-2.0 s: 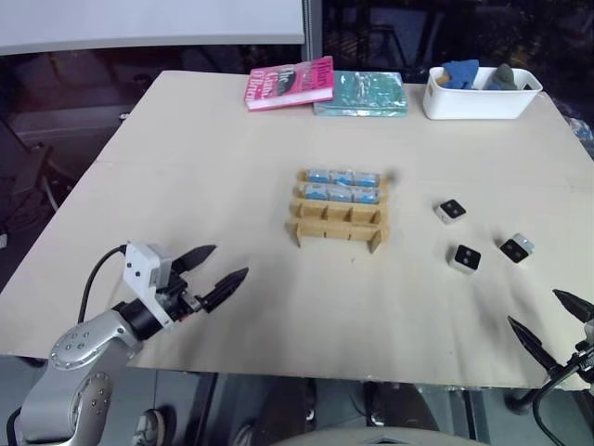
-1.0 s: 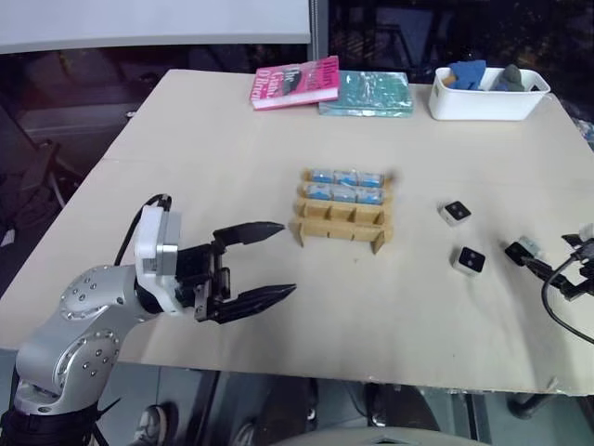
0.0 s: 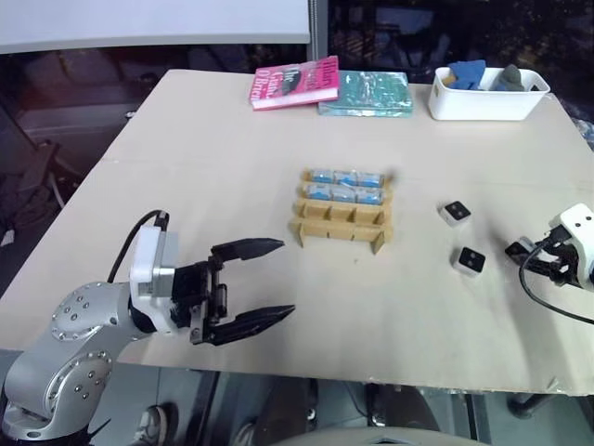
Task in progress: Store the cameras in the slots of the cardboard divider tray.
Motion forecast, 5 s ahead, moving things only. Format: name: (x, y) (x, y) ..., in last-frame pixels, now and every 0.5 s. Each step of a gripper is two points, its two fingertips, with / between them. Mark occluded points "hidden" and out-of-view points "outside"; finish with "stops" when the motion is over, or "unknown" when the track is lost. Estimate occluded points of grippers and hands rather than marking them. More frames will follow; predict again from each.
small black and silver camera: (522, 251) (472, 214) (334, 191) (299, 197) (304, 209) (309, 214) stops
small black and silver camera: (469, 261) (462, 257) hidden hidden hidden (461, 257) (462, 258) (465, 258) (464, 257) (463, 256) (458, 244)
left gripper: (285, 243)/(296, 307) (283, 246)/(296, 308) (213, 236)/(245, 273) (192, 249)/(229, 283) (193, 269)/(231, 308) (218, 262)/(250, 307) (270, 241)/(291, 291) (284, 235)/(301, 283) (283, 236)/(300, 281) (282, 233)/(301, 276) (284, 225)/(304, 262)
right gripper: (510, 256)/(527, 243) (462, 220)/(477, 205) (325, 196)/(339, 179) (292, 205)/(305, 185) (302, 221)/(311, 198) (337, 217)/(347, 175) (433, 244)/(456, 212) (459, 260)/(484, 231) (456, 264)/(477, 238) (455, 267)/(474, 243) (448, 258)/(467, 236)

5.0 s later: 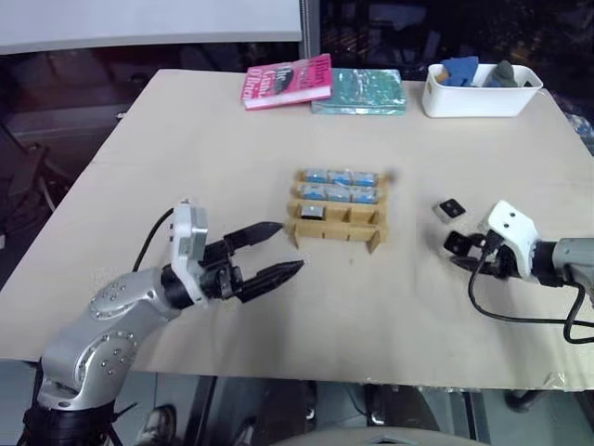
small black and silver camera: (458, 244) (401, 205) (381, 191) (381, 191) (381, 191) (372, 194) (347, 205) (339, 207) (338, 209) stops
left gripper: (284, 225)/(304, 262) (333, 205)/(355, 221) (359, 189)/(382, 196) (371, 186)/(387, 189) (376, 187)/(387, 188) (367, 187)/(374, 192) (346, 193)/(352, 207) (338, 188)/(345, 208) (333, 180)/(345, 209) (323, 186)/(343, 220) (305, 216)/(332, 251)
right gripper: (448, 258)/(467, 236) (392, 220)/(409, 192) (370, 210)/(390, 178) (368, 210)/(388, 178) (366, 210)/(389, 178) (369, 229)/(396, 186) (406, 268)/(441, 226) (419, 256)/(453, 222) (424, 232)/(451, 211) (431, 211)/(453, 197) (438, 217)/(453, 198)

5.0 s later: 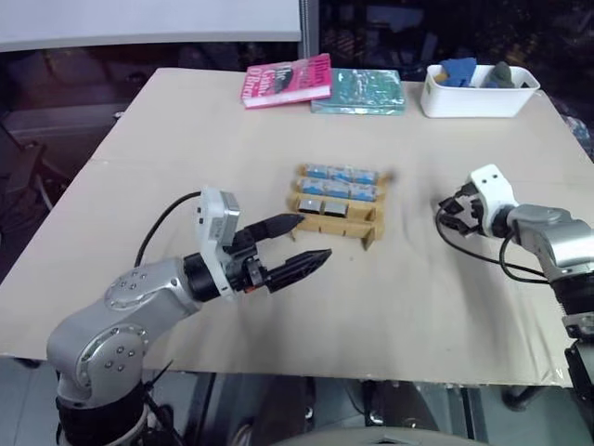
small black and silver camera: (335, 210) hidden hidden (341, 210) (342, 211) (341, 211) (341, 210) (345, 211) stops
small black and silver camera: (451, 209) (433, 218) (415, 227) (401, 230) (398, 230) (364, 207) (359, 202) (371, 198) (377, 200) (375, 206) (373, 211)
cardboard divider tray: (337, 207) (339, 207) (341, 207) (343, 207) (344, 208) (344, 208) (344, 208) (347, 208) stops
left gripper: (305, 216)/(332, 251) (321, 208)/(343, 230) (336, 200)/(355, 210) (384, 219)/(402, 228) (387, 221)/(397, 227) (358, 200)/(365, 205) (358, 190)/(361, 204) (371, 184)/(373, 201) (378, 185)/(380, 203) (376, 191)/(377, 210) (374, 196)/(375, 216)
right gripper: (438, 217)/(453, 198) (422, 230)/(436, 204) (406, 242)/(420, 211) (392, 247)/(403, 210) (388, 246)/(400, 210) (394, 258)/(424, 214) (431, 277)/(474, 241) (441, 280)/(489, 246) (441, 269)/(487, 235) (442, 238)/(480, 205) (448, 221)/(474, 187)

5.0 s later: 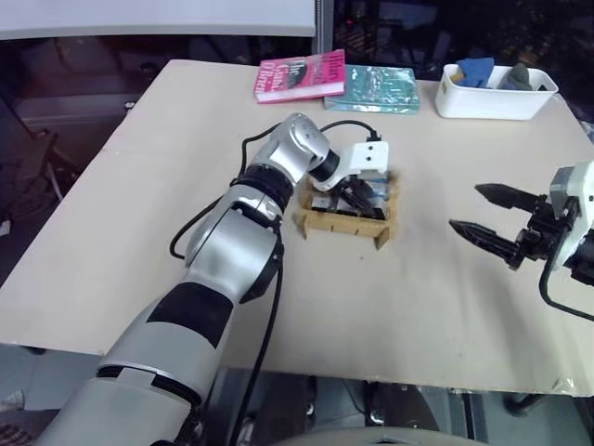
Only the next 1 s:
left gripper: (374, 196)/(375, 216) (372, 193)/(372, 213) (373, 115)/(380, 139)
right gripper: (448, 221)/(474, 187) (464, 236)/(483, 195) (445, 245)/(470, 204)

